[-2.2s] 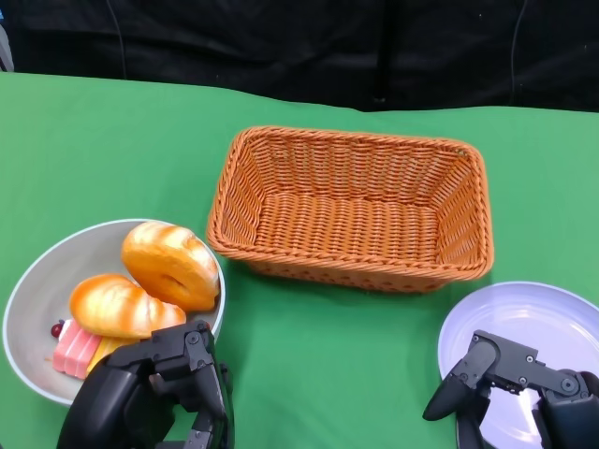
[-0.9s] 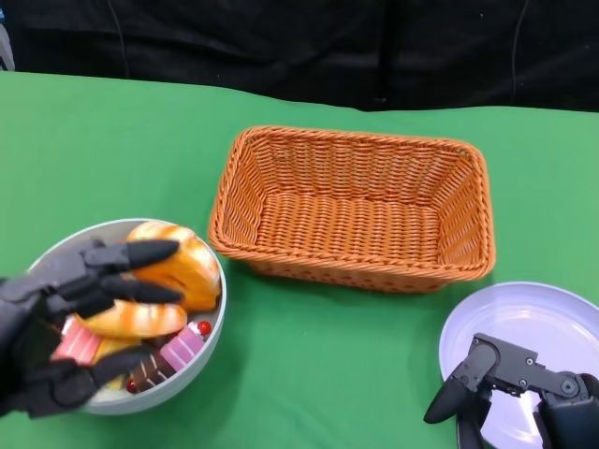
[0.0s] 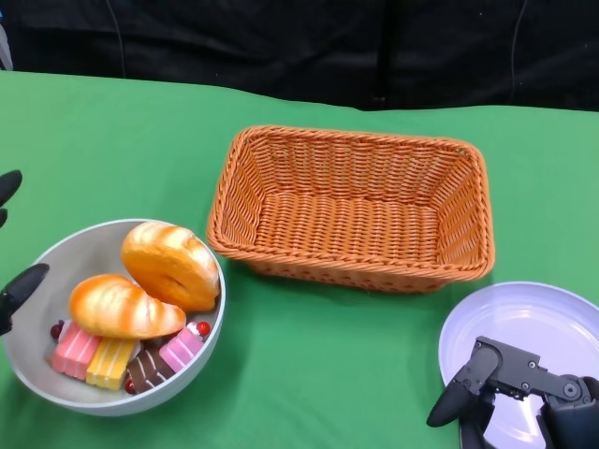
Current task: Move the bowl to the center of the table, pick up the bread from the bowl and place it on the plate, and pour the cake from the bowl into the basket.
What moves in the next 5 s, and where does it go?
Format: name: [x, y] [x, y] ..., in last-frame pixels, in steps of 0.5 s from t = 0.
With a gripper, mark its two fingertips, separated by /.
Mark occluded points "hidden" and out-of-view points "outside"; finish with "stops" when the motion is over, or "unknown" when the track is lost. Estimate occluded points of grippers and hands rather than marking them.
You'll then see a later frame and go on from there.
pale grey bowl: [114, 317] [114, 317] [128, 316] [180, 325] [230, 335] [264, 342] [293, 346] [305, 348] stops
ring-shaped bread: [170, 266] [170, 266] [182, 265] [234, 275] [281, 285] [311, 289] [336, 293] [346, 296] [354, 306] [360, 313] [360, 313]
croissant bread: [124, 308] [124, 308] [137, 306] [185, 315] [230, 325] [262, 331] [288, 336] [299, 339] stops
salmon pink cake: [76, 349] [76, 349] [86, 347] [131, 352] [177, 361] [210, 368] [236, 372] [247, 376] stops
yellow cake: [111, 359] [111, 359] [123, 358] [169, 365] [213, 375] [245, 382] [272, 387] [284, 391] stops
chocolate cake: [150, 371] [150, 371] [162, 370] [211, 382] [259, 395] [294, 401] [322, 406] [335, 408] [332, 412] stops
magenta pink cake: [184, 345] [184, 345] [197, 346] [246, 361] [294, 373] [328, 378] [356, 383] [369, 385] [366, 391] [362, 395] [362, 395]
wicker basket: [352, 208] [352, 208] [356, 207] [361, 203] stops
left gripper: [48, 267]/[21, 174] [41, 286]/[7, 234] [43, 314]/[37, 254] [81, 338]/[77, 253] [132, 348]/[119, 256] [167, 354]/[152, 262] [195, 356]/[186, 267] [207, 361]/[205, 276] [206, 358]/[212, 280] [204, 352]/[213, 281] [203, 347]/[210, 284]
right gripper: [470, 447]/[429, 424] [471, 447]/[430, 423] [473, 447]/[432, 426] [475, 447]/[434, 423] [432, 424]/[398, 374] [359, 382]/[339, 297] [347, 357]/[325, 256] [346, 347]/[320, 261] [353, 336]/[335, 302] [373, 320]/[358, 317] [401, 305]/[380, 312]

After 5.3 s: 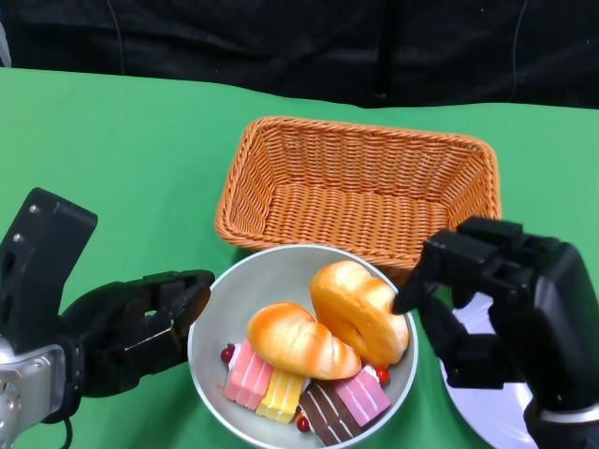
ring-shaped bread: [359, 313] [361, 314] [363, 315] [366, 316] [370, 324] [369, 309] [387, 272] [446, 290] [519, 326] [532, 369] [541, 397]
magenta pink cake: [362, 395] [364, 396] [367, 397] [371, 400] [370, 404] [370, 404] [369, 402] stops
left gripper: [202, 344]/[209, 286] [204, 342]/[213, 287] [206, 340]/[217, 288] [208, 341]/[220, 288] [208, 342]/[223, 288] [210, 342]/[224, 288] [208, 339]/[222, 286] [205, 332]/[217, 285] [209, 323]/[218, 274] [228, 329]/[241, 241] [216, 373]/[260, 257]
right gripper: [417, 296]/[394, 310] [387, 338]/[354, 288] [361, 371]/[321, 275] [352, 363]/[323, 301] [353, 347]/[342, 339] [364, 331]/[360, 334] [399, 294]/[396, 292] [478, 306]/[473, 302] [559, 329]/[547, 326] [553, 355]/[538, 334] [521, 383]/[511, 292]

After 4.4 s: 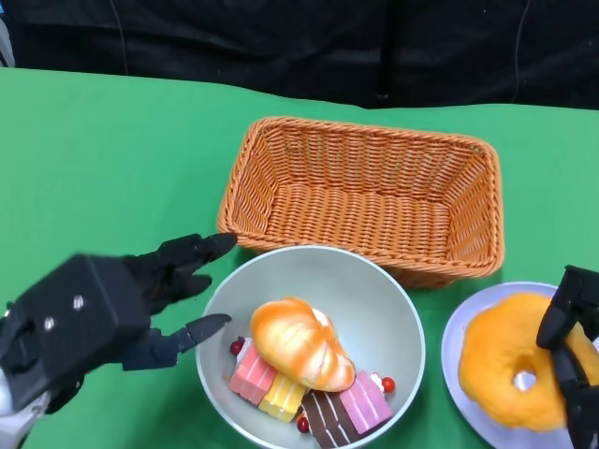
ring-shaped bread: [530, 362] [541, 397] stops
croissant bread: [300, 345] [300, 345] [300, 345] [300, 345] [300, 345] [300, 345] [301, 346] [300, 341] [297, 313] [328, 287] [448, 289]
left gripper: [230, 318]/[236, 239] [221, 371]/[263, 253] [195, 379]/[247, 276] [170, 386]/[231, 299] [153, 389]/[219, 316] [155, 391]/[214, 331] [168, 404]/[225, 348] [182, 414]/[239, 358] [187, 423]/[245, 370] [179, 422]/[243, 375] [189, 420]/[257, 381]
right gripper: [557, 348]/[541, 343] [536, 382]/[527, 297] [461, 389]/[450, 276] [385, 396]/[372, 255] [327, 408]/[308, 252] [294, 418]/[270, 288] [297, 407]/[274, 295] [297, 396]/[274, 325] [292, 369]/[272, 331] [329, 347]/[308, 303] [454, 345]/[436, 295]

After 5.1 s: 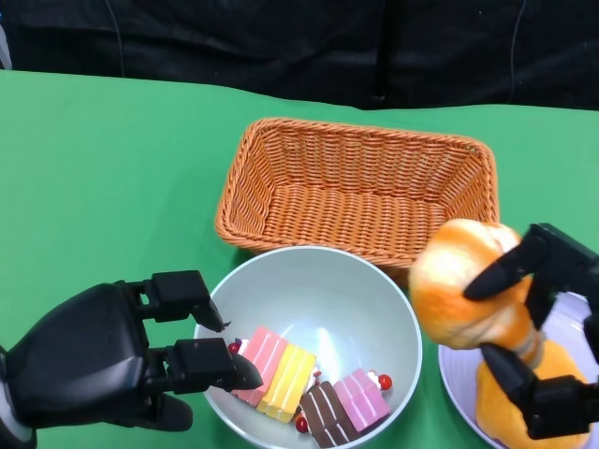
pale grey bowl: [310, 350] [310, 350] [310, 350] [310, 350] [318, 346] [332, 355] [330, 320] [324, 259] [365, 232] [396, 185] [391, 142]
croissant bread: [475, 290] [505, 315] [530, 341] [539, 370] [543, 374] stops
salmon pink cake: [256, 366] [256, 366] [256, 366] [259, 366] [267, 360] [282, 367] [284, 349] [280, 311] [323, 279] [356, 210] hidden
yellow cake: [287, 383] [287, 383] [287, 383] [289, 383] [297, 377] [311, 387] [323, 361] [315, 314] hidden hidden hidden
chocolate cake: [328, 415] [328, 415] [328, 415] [328, 415] [334, 412] [347, 423] [361, 383] [363, 315] hidden hidden hidden
magenta pink cake: [363, 398] [363, 398] [363, 398] [363, 398] [371, 396] [386, 410] [402, 357] [403, 258] [441, 208] hidden hidden
left gripper: [192, 419]/[261, 383] [185, 425]/[255, 395] [177, 431]/[249, 407] [175, 430]/[249, 413] [211, 408]/[259, 403] [225, 412]/[255, 410] [232, 400]/[244, 390] [241, 365]/[249, 334] [289, 312]/[305, 256] [335, 242]/[329, 175] [334, 181]/[317, 131]
right gripper: [483, 345]/[465, 295] [505, 368]/[486, 305] [523, 394]/[502, 315] [526, 401]/[501, 308] [500, 398]/[486, 269] [508, 343]/[520, 202] [526, 353]/[552, 219] [522, 382]/[528, 294] [470, 396]/[445, 340] [463, 423]/[422, 417] [473, 441]/[436, 444]

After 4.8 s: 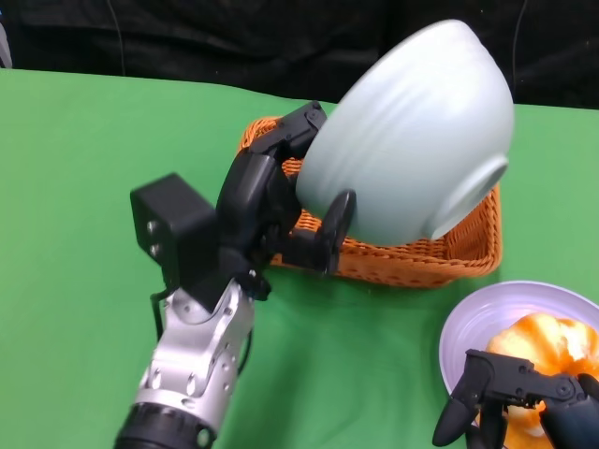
pale grey bowl: [406, 137] [368, 151] [343, 150] [337, 143] [351, 130] [348, 169] [334, 274] [320, 327] [305, 343] [297, 349] [295, 350]
left gripper: [351, 192]/[329, 131] [310, 165]/[299, 131] [278, 164]/[275, 142] [262, 166]/[264, 143] [266, 167]/[265, 128] [261, 217]/[266, 149] [251, 326]/[278, 268] [222, 400]/[271, 372] [198, 427]/[270, 402] [215, 408]/[293, 365] [250, 369]/[325, 298]
right gripper: [472, 440]/[434, 442] [474, 443]/[438, 446] [474, 443]/[437, 446] [475, 443]/[438, 445] [478, 444]/[442, 446] [487, 447]/[448, 439] [509, 447]/[464, 416] [510, 447]/[466, 412] [510, 447]/[467, 411] [494, 447]/[451, 408] [473, 447]/[430, 405]

